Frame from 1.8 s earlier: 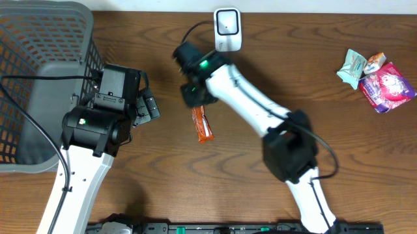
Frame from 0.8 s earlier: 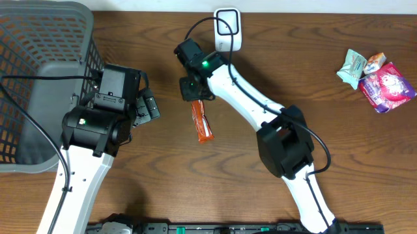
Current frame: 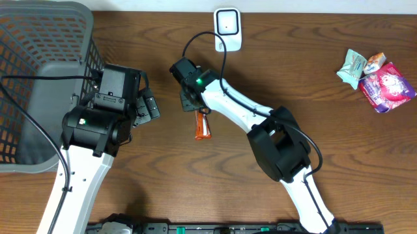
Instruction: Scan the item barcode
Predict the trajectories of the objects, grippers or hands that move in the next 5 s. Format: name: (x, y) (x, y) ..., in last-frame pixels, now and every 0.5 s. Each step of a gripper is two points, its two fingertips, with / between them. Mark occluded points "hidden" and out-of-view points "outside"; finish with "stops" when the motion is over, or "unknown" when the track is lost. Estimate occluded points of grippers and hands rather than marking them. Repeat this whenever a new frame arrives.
orange candy bar: (201, 115) (202, 116) (202, 118) (209, 109) (219, 100) (225, 115) (225, 115) (234, 114) (246, 112) stops
robot's right gripper: (193, 103)/(203, 101) (202, 98)/(214, 96) (195, 113)/(205, 113) (205, 116)/(207, 116) (217, 96)/(217, 97) (235, 110)/(245, 114) (223, 109)/(230, 108) (217, 118)/(225, 116) (237, 112)/(245, 108) (240, 108)/(251, 104) (242, 117)/(251, 114)

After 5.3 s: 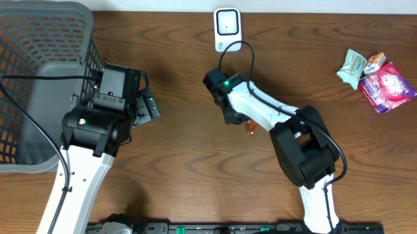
orange candy bar: (248, 113) (248, 105) (227, 105) (239, 122) (238, 122) (234, 122) (229, 57) (228, 26) (233, 25) (293, 40) (346, 65)
robot's right gripper: (246, 116)/(250, 115) (243, 107)/(243, 107) (221, 103)/(221, 103) (231, 119)/(243, 119) (240, 116)/(248, 116) (234, 122)/(234, 122) (227, 59)/(227, 59) (230, 16)/(230, 16) (228, 26)/(228, 26) (295, 29)/(295, 29) (362, 53)/(370, 58)

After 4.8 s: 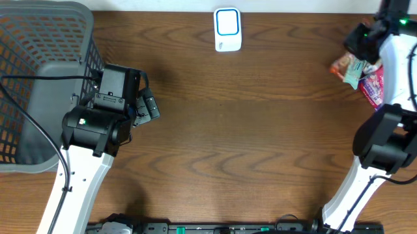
orange candy bar: (348, 54) (341, 77) (328, 83) stops
robot's right gripper: (353, 47)/(355, 49) (358, 58)/(369, 65) (342, 49)/(354, 56) (278, 87)/(313, 92) (281, 132)/(315, 134) (283, 152)/(318, 155) (276, 136)/(309, 134) (285, 135)/(317, 128) (290, 135)/(325, 127) (293, 135)/(327, 130) (293, 135)/(329, 129)

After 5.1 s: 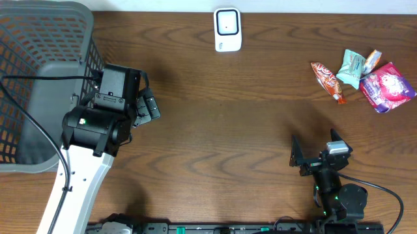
robot's left gripper: (111, 111)/(148, 102) (111, 111)/(148, 102) (111, 111)/(148, 102) (108, 124)/(146, 115) (111, 142)/(145, 131) (114, 132)/(148, 124) (112, 131)/(147, 129) (111, 131)/(147, 132) (108, 129)/(143, 129) (110, 132)/(144, 133) (110, 132)/(145, 133)

